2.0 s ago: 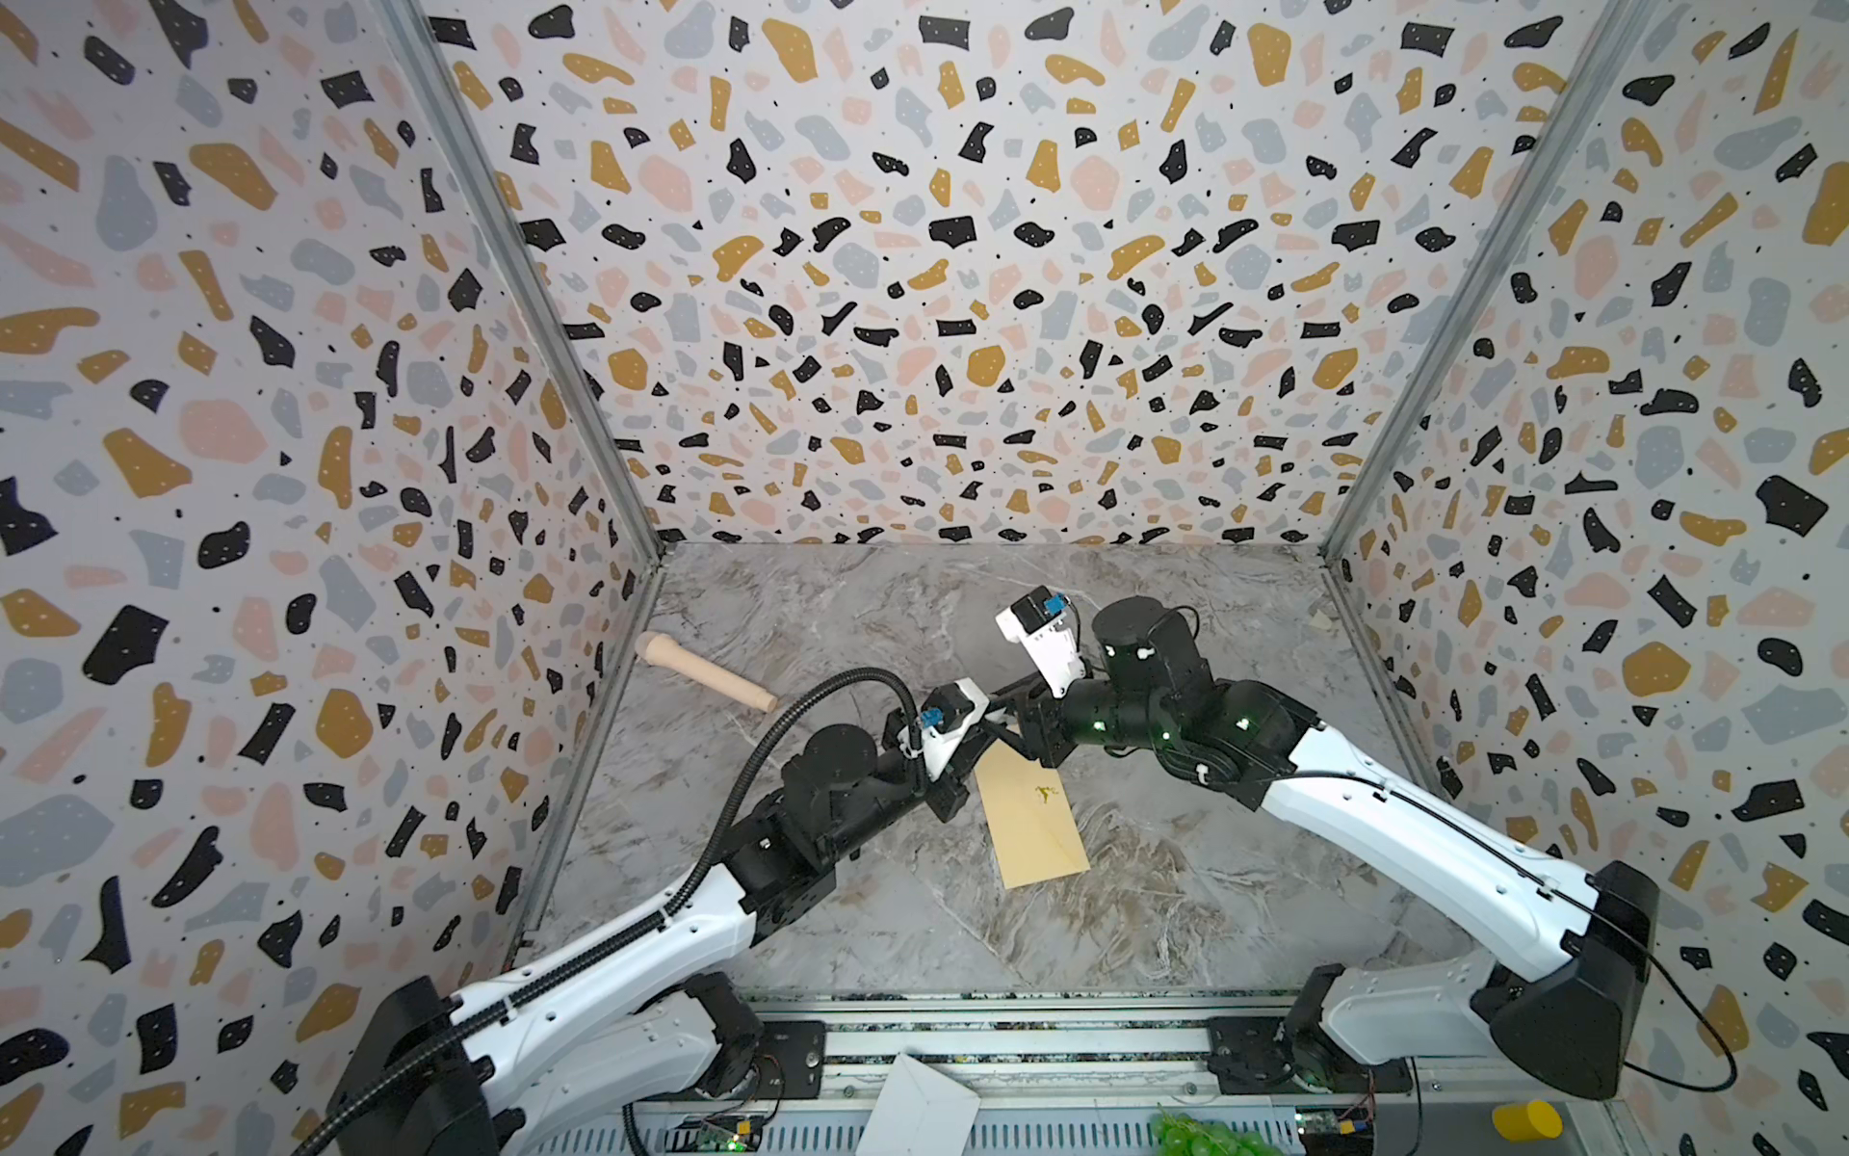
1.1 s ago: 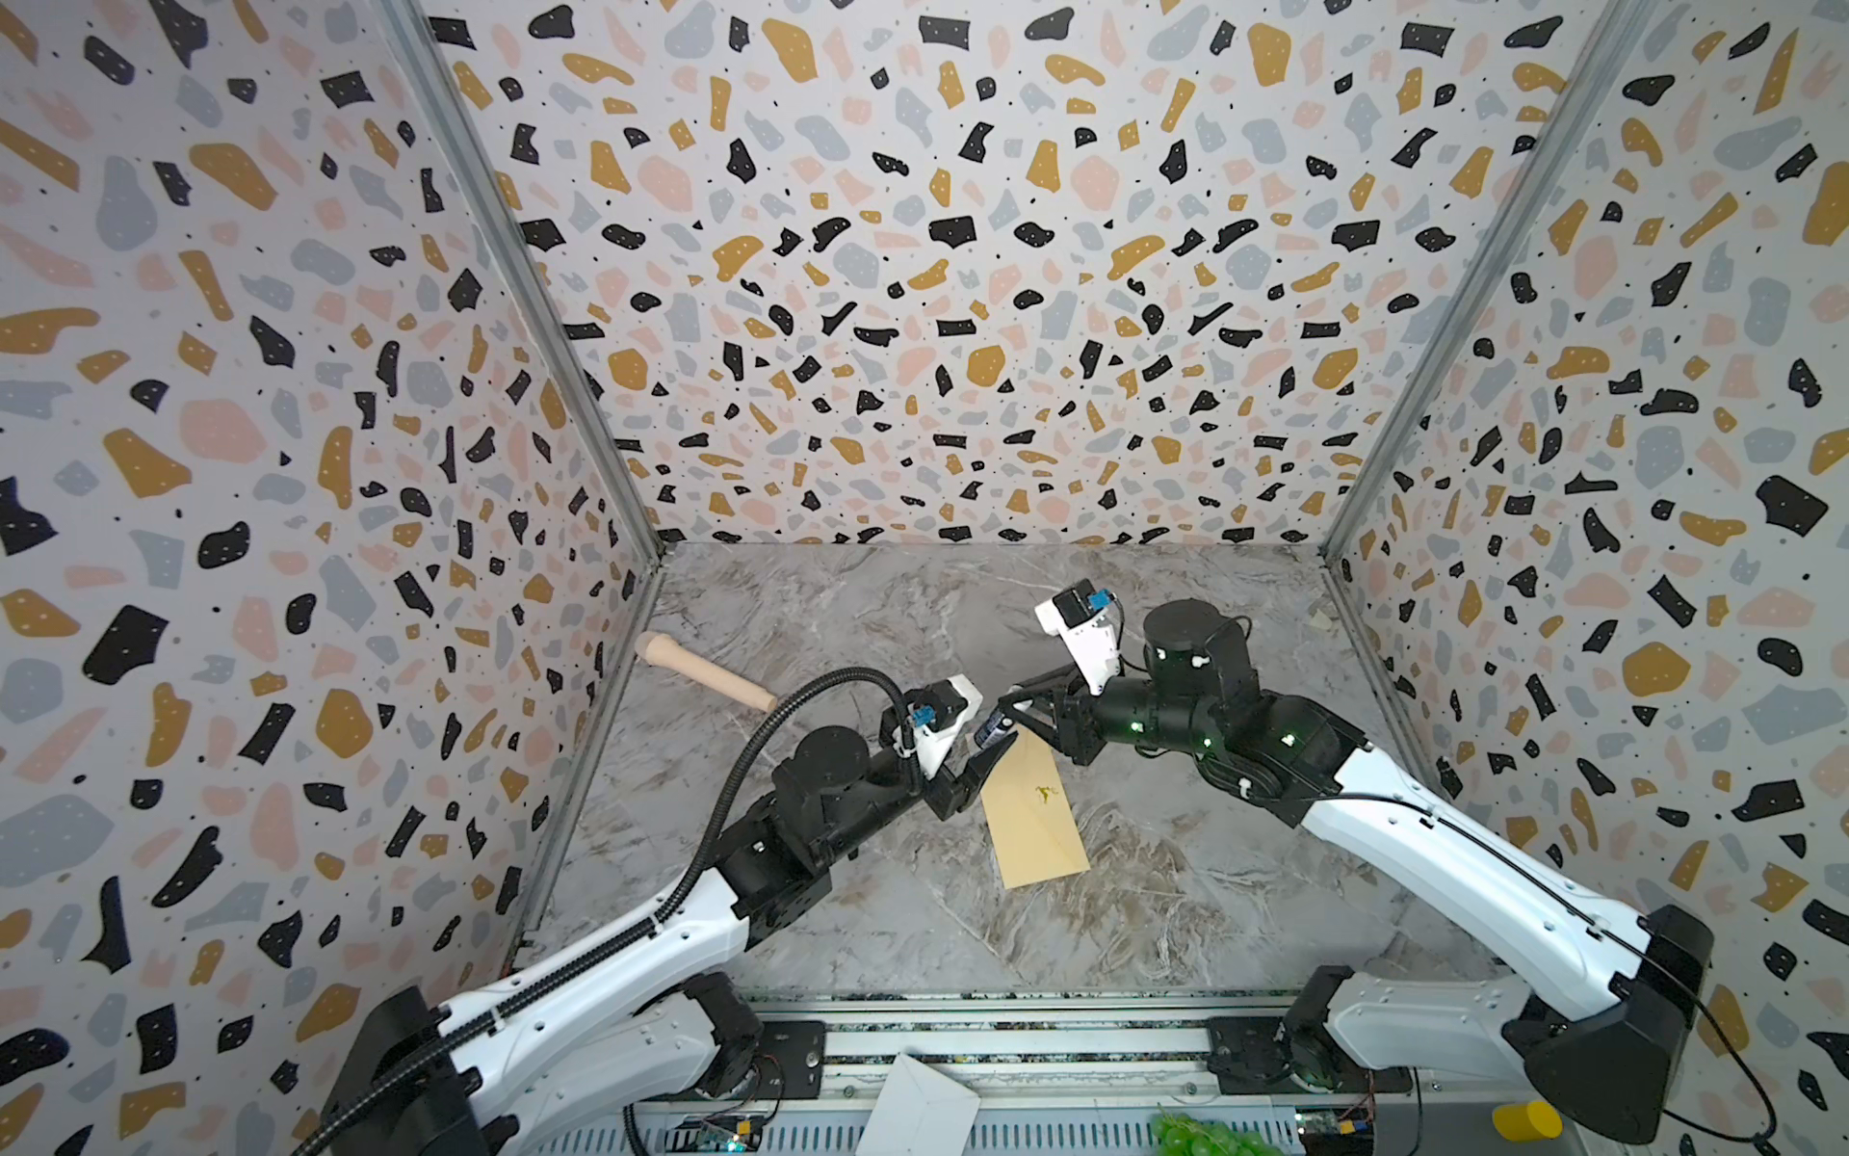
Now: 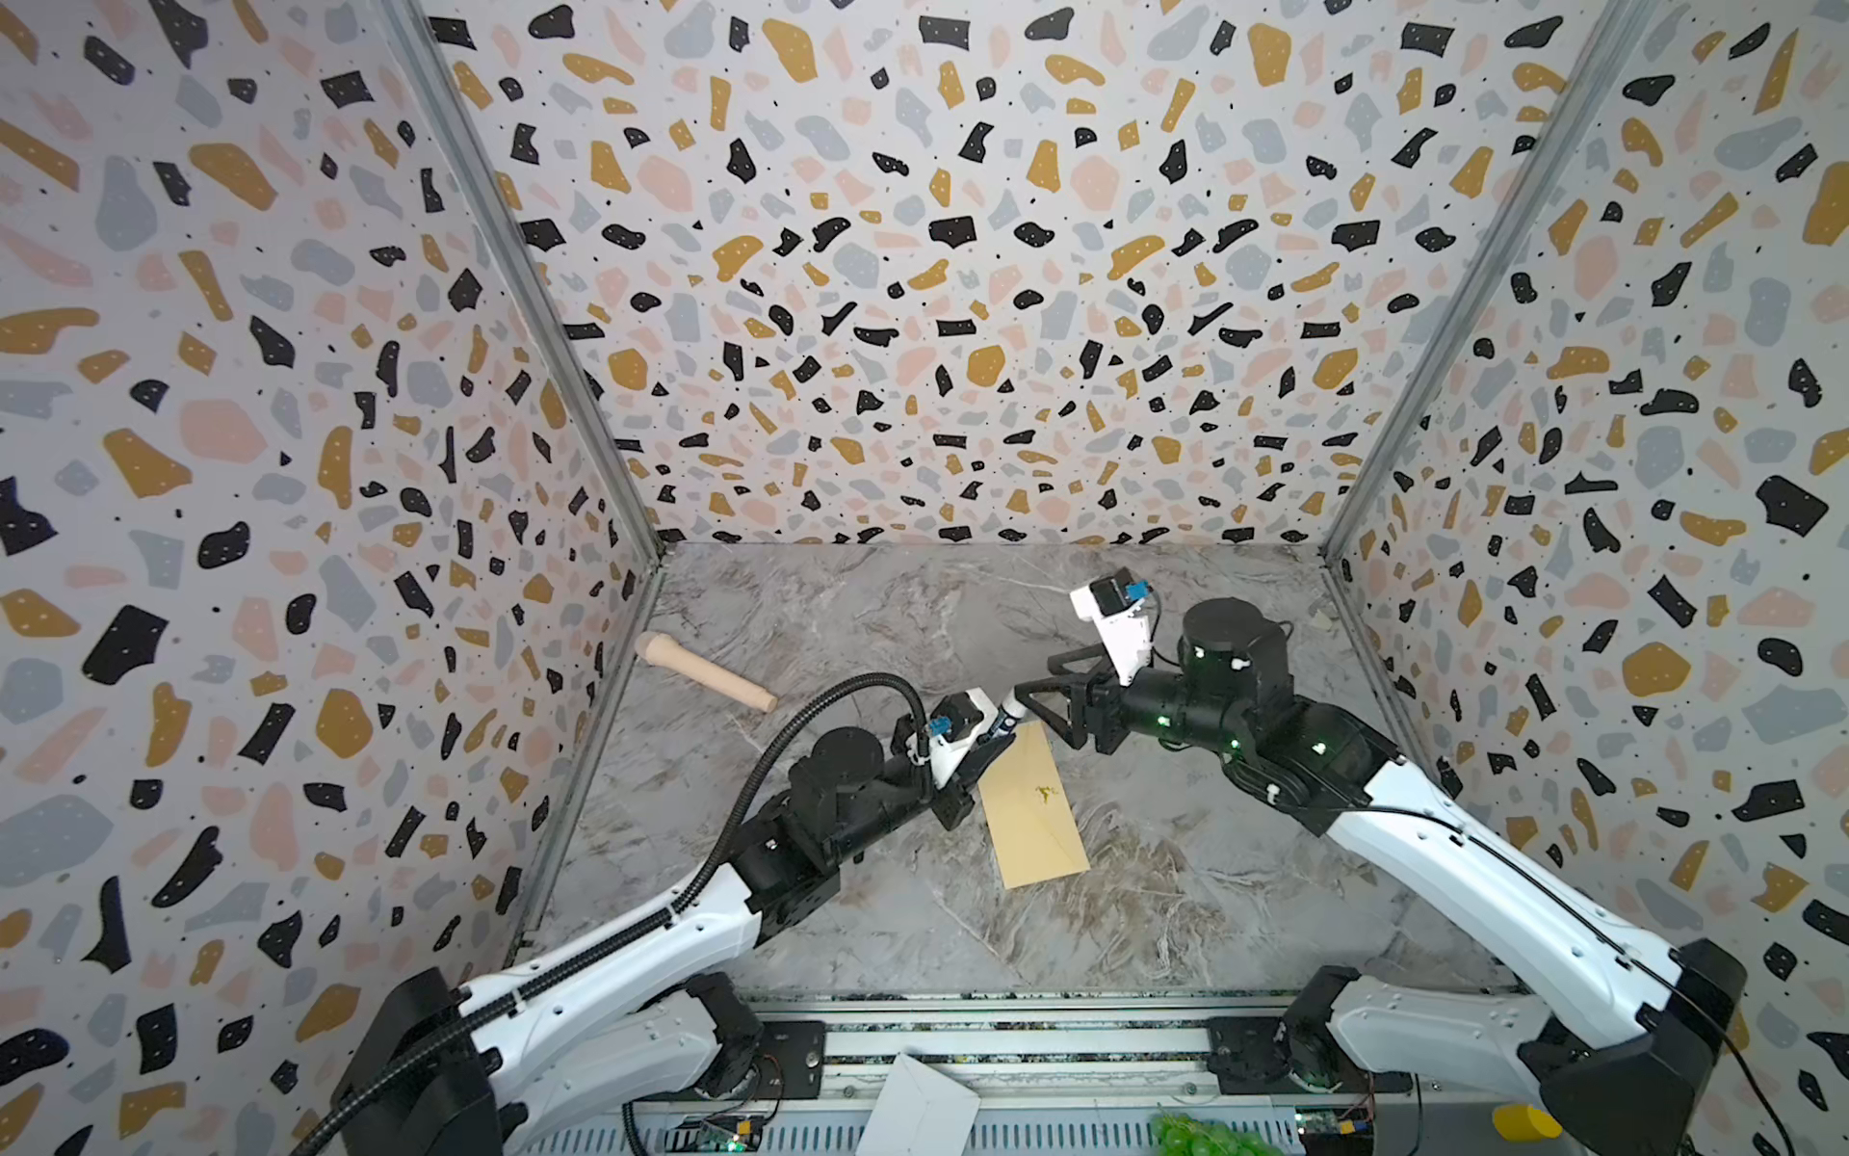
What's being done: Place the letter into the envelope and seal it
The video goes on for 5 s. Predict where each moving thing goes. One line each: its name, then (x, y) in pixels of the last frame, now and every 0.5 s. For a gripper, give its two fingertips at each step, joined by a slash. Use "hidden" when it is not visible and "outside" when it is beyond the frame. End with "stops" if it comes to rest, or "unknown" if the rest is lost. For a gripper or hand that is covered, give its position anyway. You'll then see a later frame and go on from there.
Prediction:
blue and white glue stick: (994, 725) (1000, 720) (1000, 720) (1000, 720) (1000, 720) (1000, 720) (1003, 722) (1014, 733) (1034, 760) stops
blue glue stick cap: hidden hidden hidden hidden hidden hidden hidden hidden (1112, 702) (1081, 740) (1072, 749)
robot's left gripper: (998, 720)/(1009, 734) (997, 716)/(1008, 730) (996, 715)/(1008, 730) (997, 716)/(1009, 731) (998, 717)/(1010, 731) (998, 717)/(1010, 731) (998, 718)/(1010, 733) (1010, 729)/(1021, 745) (1037, 761)/(1044, 779) stops
robot's right gripper: (1021, 685)/(1050, 662) (1127, 625)/(1180, 618) (1153, 681)/(1198, 681) (1153, 691)/(1187, 689) (1157, 697)/(1180, 696) (1158, 697)/(1176, 696) (1159, 697)/(1174, 696) (1170, 621)/(1184, 619) (1116, 701)/(1121, 692) (1083, 734)/(1086, 725) (1070, 743)/(1073, 734)

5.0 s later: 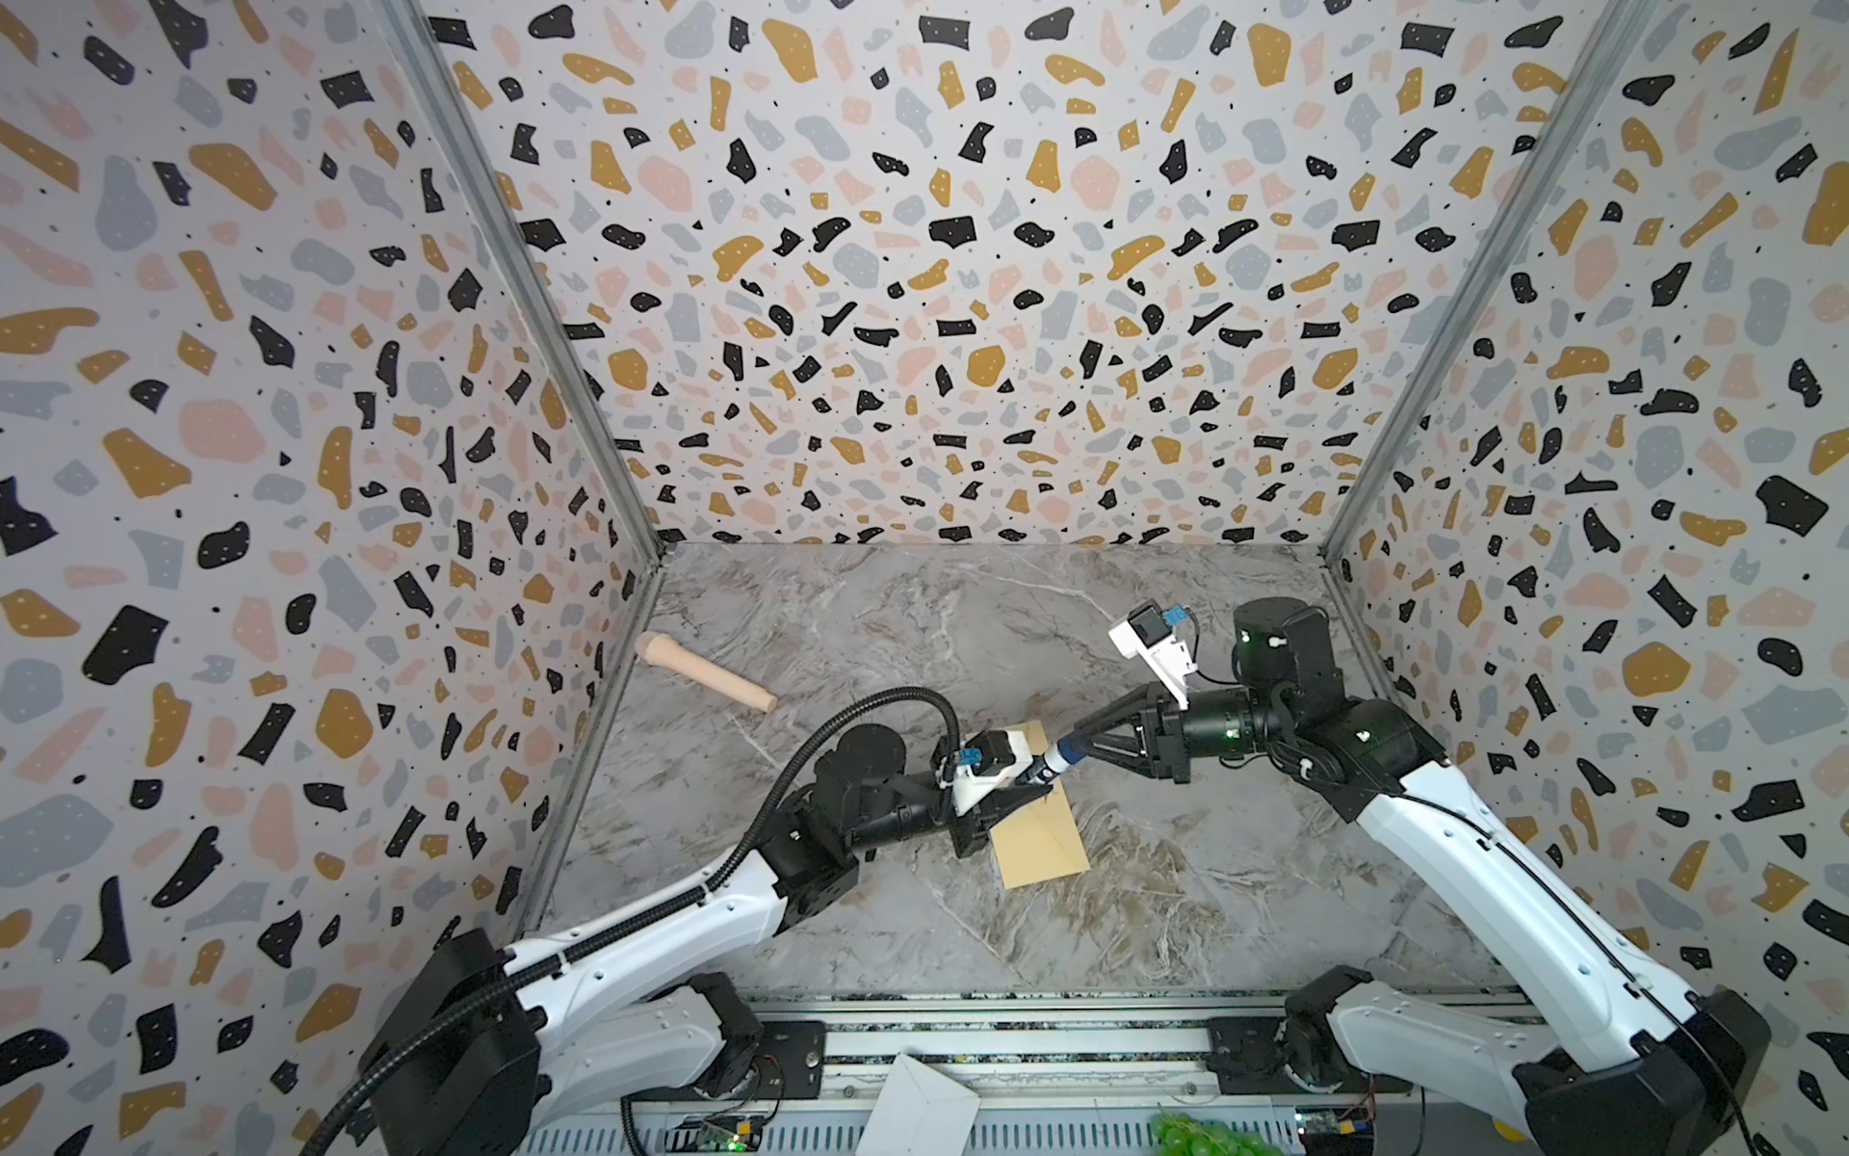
blue and white glue stick: (1037, 769) (1034, 779) (1030, 788) (1024, 795) (1013, 802) (992, 823) (981, 834) (987, 805) (991, 727) (951, 676) hidden
blue glue stick cap: (1072, 749) (1062, 759) (1056, 768) (1049, 775) (1036, 782) (1013, 805) (1001, 818) (1004, 789) (1000, 707) (953, 656) hidden
robot's left gripper: (1043, 769)/(1049, 788) (1041, 780)/(1047, 798) (1042, 787)/(1048, 805) (1035, 797)/(1040, 814) (1016, 793)/(1023, 810) (996, 814)/(1003, 830) (971, 853)/(978, 868) (983, 811)/(991, 826) (1003, 736)/(1014, 752) (925, 684)/(940, 686) (892, 724)/(906, 725)
robot's right gripper: (1070, 743)/(1073, 734) (1059, 756)/(1063, 744) (1054, 766)/(1059, 752) (1041, 776)/(1047, 761) (1024, 781)/(1030, 767) (999, 806)/(1006, 794) (973, 847)/(980, 836) (975, 792)/(983, 781) (1064, 756)/(1087, 688) (1091, 743)/(1140, 696) (1114, 723)/(1172, 690)

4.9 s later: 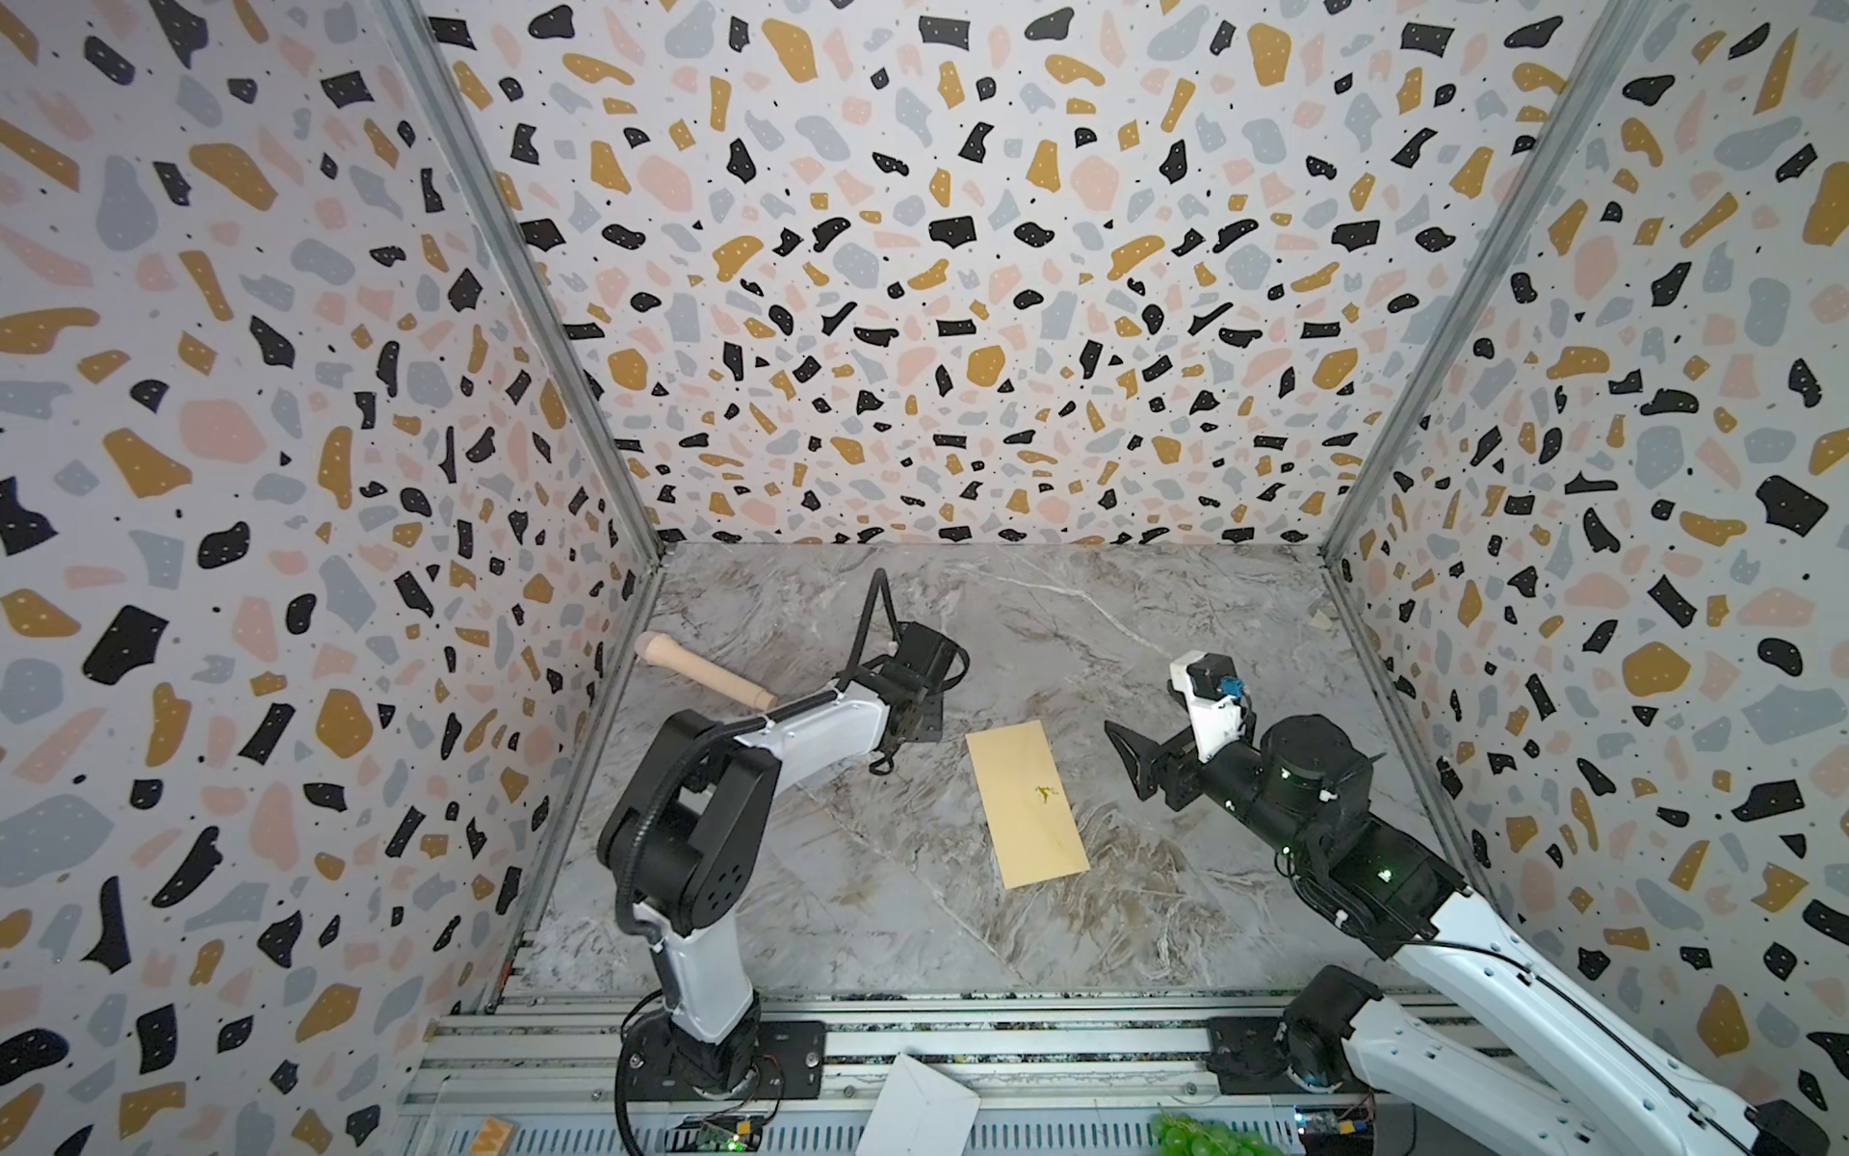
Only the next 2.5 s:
robot's left gripper: (897, 716)/(911, 716) (885, 722)/(908, 722) (834, 667)/(898, 659) (700, 757)/(778, 733) (682, 763)/(760, 736) (686, 741)/(763, 722)
robot's right gripper: (1110, 722)/(1167, 687) (1122, 726)/(1182, 696) (1163, 703)/(1234, 691) (1228, 730)/(1300, 742) (1214, 719)/(1286, 720) (1203, 705)/(1274, 701)

